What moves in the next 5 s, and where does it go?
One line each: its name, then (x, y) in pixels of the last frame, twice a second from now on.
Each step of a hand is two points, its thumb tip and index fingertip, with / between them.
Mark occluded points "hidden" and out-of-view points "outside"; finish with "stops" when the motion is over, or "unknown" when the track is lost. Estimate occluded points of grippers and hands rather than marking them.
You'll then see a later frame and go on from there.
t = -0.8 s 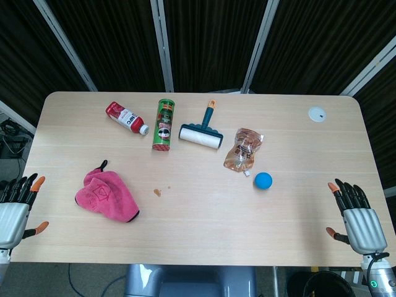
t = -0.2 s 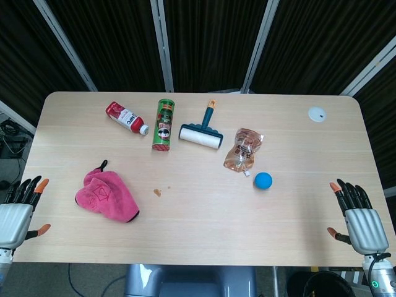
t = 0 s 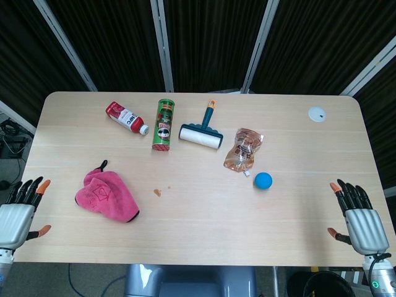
pink cloth: (106, 196) (106, 196) (106, 196) (107, 196) (112, 197) (121, 196) (152, 193) (176, 199) (180, 205) (166, 200) (135, 195)
left robot hand: (51, 226)/(49, 181) (58, 221)/(64, 177) (75, 212)/(86, 172) (93, 210)/(105, 173) (102, 204)/(110, 179) (113, 196)/(117, 180) (143, 193)/(149, 176) (168, 199)/(174, 183) (174, 204)/(180, 189) (159, 202)/(163, 187) (127, 198)/(130, 183)

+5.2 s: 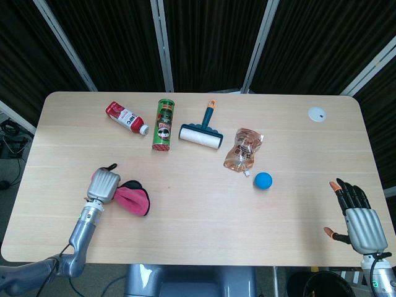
pink cloth: (122, 193) (116, 192) (146, 201) (162, 204) (145, 192) (112, 170) (114, 178) (109, 190) (99, 199) (93, 202) (95, 199)
left robot hand: (113, 196)/(116, 181) (108, 196)/(111, 180) (139, 203)/(143, 188) (155, 205)/(159, 190) (138, 193)/(142, 178) (104, 172)/(106, 156) (103, 175)/(109, 154) (95, 187)/(103, 150) (81, 199)/(88, 154) (72, 205)/(80, 160) (80, 199)/(88, 154)

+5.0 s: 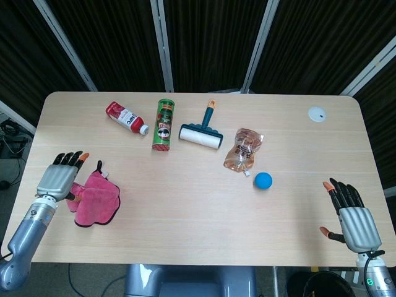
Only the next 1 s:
left robot hand: (80, 199)/(88, 154) (92, 220)/(102, 178) (72, 197)/(69, 150)

